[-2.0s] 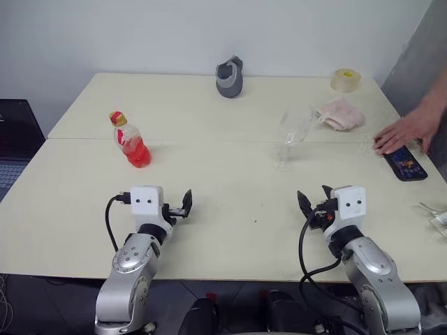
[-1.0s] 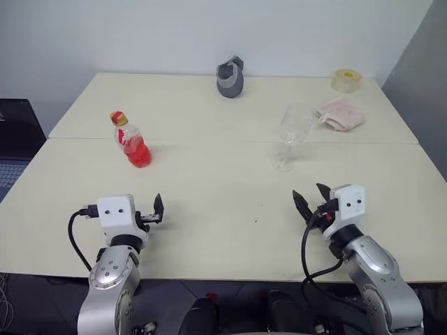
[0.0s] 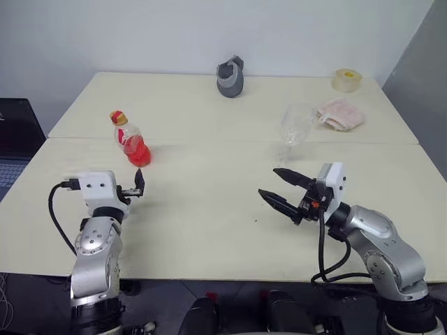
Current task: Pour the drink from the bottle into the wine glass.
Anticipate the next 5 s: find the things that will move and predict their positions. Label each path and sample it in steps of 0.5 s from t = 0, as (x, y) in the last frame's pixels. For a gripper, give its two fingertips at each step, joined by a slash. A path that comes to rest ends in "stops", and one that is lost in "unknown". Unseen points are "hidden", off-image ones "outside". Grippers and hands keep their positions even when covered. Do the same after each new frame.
plastic bottle of red drink: (131, 143) (131, 143) (131, 143) (131, 143) (137, 143) (174, 147) (226, 157) (239, 162) (249, 165) (247, 167) (237, 179)
yellow and red bottle cap: (118, 119) (118, 119) (118, 119) (118, 119) (125, 117) (166, 122) (225, 133) (241, 136) (252, 138) (252, 139) (240, 149)
left gripper: (105, 172)/(139, 168) (105, 157)/(138, 158) (111, 148)/(143, 149) (117, 140)/(148, 141) (127, 134)/(146, 136) (166, 137)/(183, 141) (222, 146)/(238, 154) (236, 151)/(251, 159) (246, 154)/(263, 163) (246, 155)/(262, 164) (240, 165)/(252, 177)
right gripper: (258, 189)/(273, 170) (259, 186)/(275, 168) (262, 187)/(278, 169) (266, 187)/(282, 170) (267, 185)/(285, 169) (257, 171)/(275, 153) (241, 150)/(259, 133) (239, 146)/(257, 131) (239, 137)/(250, 130) (239, 138)/(250, 131) (227, 153)/(231, 141)

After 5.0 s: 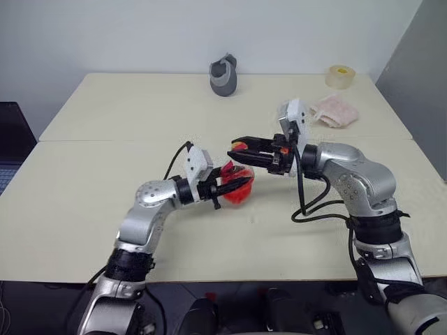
plastic bottle of red drink: (237, 179) (242, 186) (238, 174) (235, 161) (236, 162) (236, 163) (236, 163) (235, 163) (223, 193) (220, 176) (232, 165)
yellow and red bottle cap: (240, 149) (242, 156) (238, 145) (235, 133) (237, 134) (237, 135) (237, 135) (238, 135) (219, 162) (218, 148) (231, 137)
left gripper: (240, 165)/(252, 177) (244, 172)/(256, 185) (238, 161)/(251, 173) (233, 149)/(248, 160) (234, 151)/(249, 161) (235, 151)/(249, 162) (235, 151)/(249, 162) (235, 152)/(249, 163) (230, 181)/(239, 194) (222, 163)/(235, 175) (230, 154)/(245, 166)
right gripper: (227, 153)/(231, 141) (212, 165)/(216, 145) (214, 153)/(223, 132) (215, 131)/(230, 116) (219, 129)/(231, 117) (217, 131)/(232, 116) (214, 136)/(229, 120) (219, 131)/(226, 121) (203, 170)/(200, 154) (223, 158)/(231, 131) (213, 146)/(230, 120)

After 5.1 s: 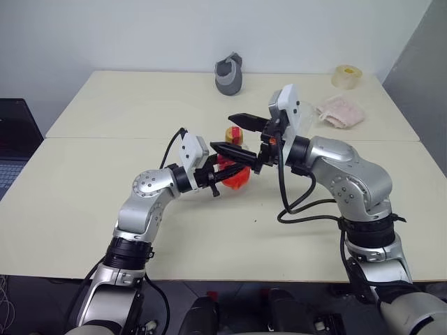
plastic bottle of red drink: (235, 163) (230, 176) (225, 192) (228, 194) (233, 175) (236, 170) (234, 170) (234, 165) (234, 166) stops
yellow and red bottle cap: (234, 135) (229, 149) (223, 166) (226, 168) (232, 148) (236, 144) (235, 142) (234, 138) (234, 139) stops
left gripper: (232, 153)/(247, 164) (230, 165)/(244, 177) (228, 180)/(240, 193) (231, 182)/(243, 195) (233, 164)/(247, 175) (234, 159)/(249, 170) (233, 158)/(248, 168) (233, 154)/(247, 165) (232, 155)/(247, 166) stops
right gripper: (210, 144)/(228, 118) (207, 154)/(217, 133) (204, 169)/(204, 153) (214, 168)/(214, 137) (213, 147)/(231, 120) (212, 140)/(232, 113) (234, 146)/(251, 117) (231, 151)/(247, 124) (223, 147)/(240, 120) (227, 144)/(244, 118) (236, 148)/(253, 121)

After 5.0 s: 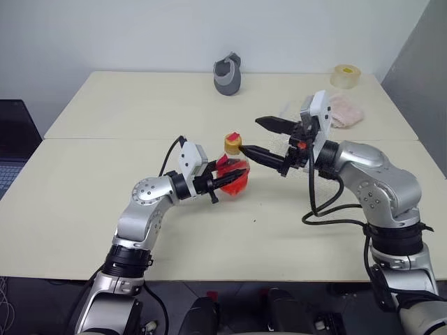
plastic bottle of red drink: (233, 169) (233, 169) (233, 169) (233, 173) (234, 178) (238, 176) (237, 170) (209, 151) (171, 142) (161, 141) (161, 141)
yellow and red bottle cap: (233, 142) (234, 141) (235, 136) (255, 141) (286, 161) (306, 183) (305, 192) stops
left gripper: (232, 158)/(247, 169) (232, 158)/(248, 169) (232, 158)/(248, 169) (233, 163)/(247, 174) (234, 168)/(249, 179) (238, 166)/(253, 176) (236, 161)/(251, 171) (205, 143)/(222, 150) (162, 134)/(181, 137) (149, 132)/(172, 134) (146, 140)/(178, 141)
right gripper: (238, 147)/(255, 120) (220, 146)/(233, 125) (217, 136)/(226, 122) (238, 142)/(244, 131) (271, 160)/(278, 152) (294, 176)/(305, 173) (290, 185)/(309, 180) (267, 187)/(287, 165) (241, 177)/(259, 151) (233, 171)/(250, 146) (234, 168)/(252, 143)

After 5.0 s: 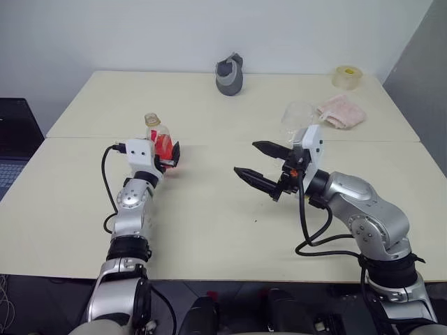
clear wine glass: (293, 135) (293, 135) (293, 135) (293, 135) (289, 134) (269, 130) (225, 140) (223, 151) stops
left gripper: (146, 140)/(178, 141) (147, 167)/(178, 171) (198, 173)/(224, 191) (201, 176)/(225, 195) (197, 179)/(222, 197) (188, 188)/(214, 204) (152, 211)/(183, 221) (150, 204)/(183, 213) (136, 192)/(170, 200) (123, 161)/(157, 168) (133, 148)/(164, 156)
right gripper: (234, 167)/(252, 143) (256, 183)/(276, 162) (283, 172)/(307, 164) (273, 155)/(297, 149) (268, 149)/(287, 146) (254, 146)/(261, 144) (214, 159)/(220, 155) (220, 175)/(232, 166) (241, 194)/(254, 176) (240, 195)/(252, 171) (243, 190)/(257, 167)

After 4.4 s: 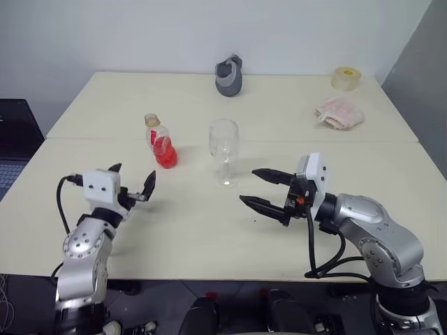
plastic bottle of red drink: (161, 141) (161, 141) (161, 141) (161, 141) (159, 141) (170, 121) (179, 110) (184, 105) (189, 98) (189, 94) (189, 91)
left gripper: (121, 163)/(155, 170) (131, 150)/(163, 158) (141, 137)/(170, 146) (147, 133)/(175, 142) (150, 133)/(168, 138) (166, 116)/(183, 121) (179, 103)/(188, 114) (191, 93)/(190, 109) (198, 90)/(192, 105) (201, 86)/(193, 101) (202, 83)/(193, 98)
right gripper: (240, 196)/(251, 172) (243, 191)/(256, 168) (246, 186)/(261, 165) (249, 182)/(264, 162) (248, 183)/(264, 162) (247, 164)/(263, 142) (240, 155)/(258, 134) (234, 151)/(252, 131) stops

